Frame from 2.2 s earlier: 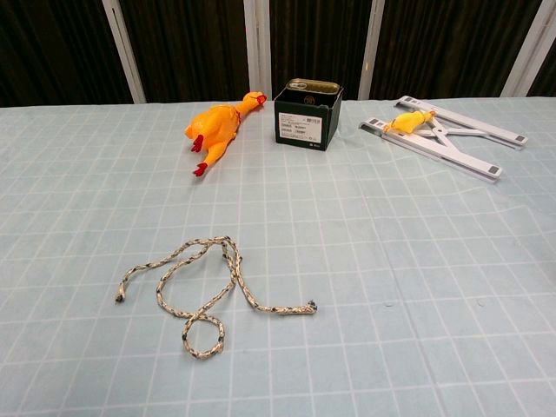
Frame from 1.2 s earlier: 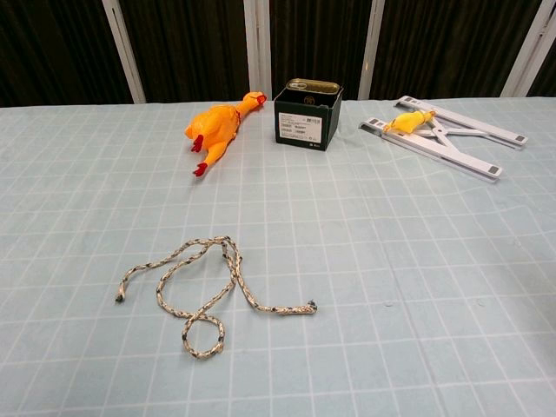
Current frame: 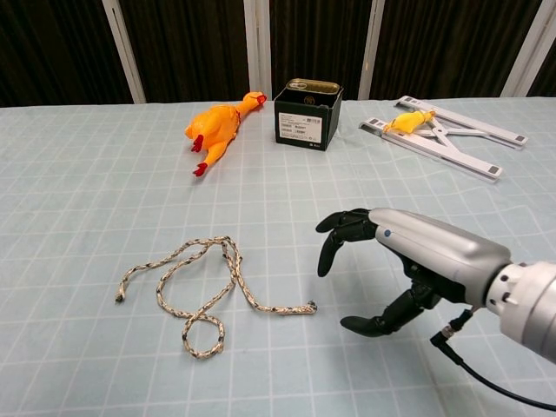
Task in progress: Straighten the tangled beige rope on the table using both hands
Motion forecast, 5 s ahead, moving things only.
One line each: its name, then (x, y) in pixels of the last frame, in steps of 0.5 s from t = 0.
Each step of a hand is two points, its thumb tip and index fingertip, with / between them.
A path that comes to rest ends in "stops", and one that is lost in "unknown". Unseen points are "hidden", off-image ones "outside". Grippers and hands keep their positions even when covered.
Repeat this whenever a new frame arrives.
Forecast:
beige braided rope: (208, 288) (208, 288) (208, 288) (208, 288) (208, 288) (208, 288) (211, 286) (218, 283) (224, 280) stops
left robot hand: outside outside outside outside outside outside outside outside (11, 259)/(48, 199) (67, 272)/(100, 216) (118, 281)/(145, 211)
right robot hand: (341, 322)/(321, 275) (310, 315)/(302, 288) (304, 312)/(298, 288) (298, 316)/(295, 294) (292, 317)/(291, 301) (291, 312)/(291, 305) (301, 302)/(300, 296) (323, 282)/(322, 277) (339, 264)/(338, 259) (345, 260)/(344, 255) (348, 261)/(346, 257)

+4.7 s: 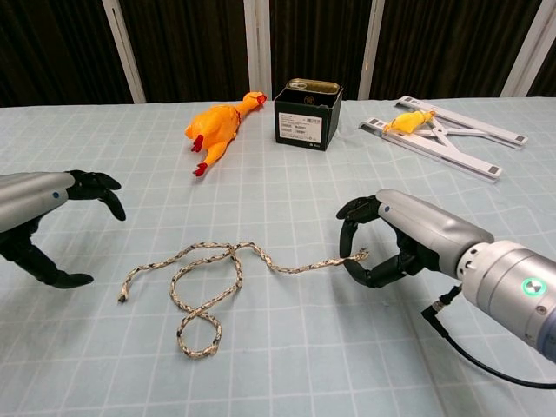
left robot hand: (92, 279)/(122, 219) (135, 283)/(161, 205) (140, 274)/(161, 200) (119, 252)/(138, 184) (118, 256)/(134, 212) (142, 265)/(154, 235) (139, 256)/(143, 239) (137, 253)/(140, 244) (136, 254)/(138, 247) (133, 251)/(135, 246) (129, 235)/(132, 232)
right robot hand: (347, 262)/(345, 257) (349, 261)/(347, 256) (350, 265)/(348, 261) (353, 268)/(350, 263) (355, 269)/(352, 264) (354, 268)/(352, 263) (361, 265)/(359, 260) (359, 267)/(357, 262) (359, 267)/(358, 262) (361, 266)/(359, 261) (369, 255)/(367, 250)

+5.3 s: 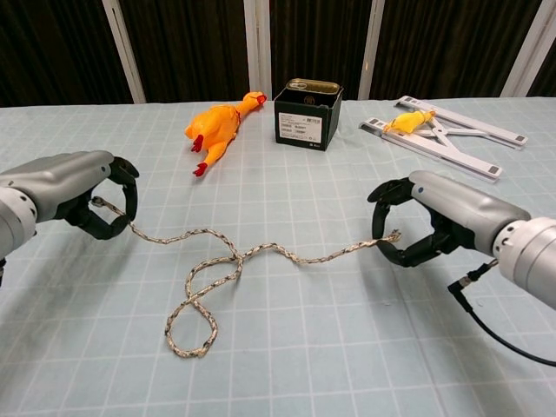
beige braided rope: (228, 266) (239, 238) (262, 202) (276, 178) (278, 172) (281, 184) (285, 207) (288, 229) (275, 246) (258, 255) (255, 255)
left robot hand: (128, 220)/(130, 216) (80, 171)/(85, 170) (23, 136)/(28, 136) outside outside outside outside outside outside outside outside
right robot hand: (380, 243)/(377, 238) (448, 192)/(445, 187) (524, 139)/(520, 135) outside outside outside outside outside outside outside outside

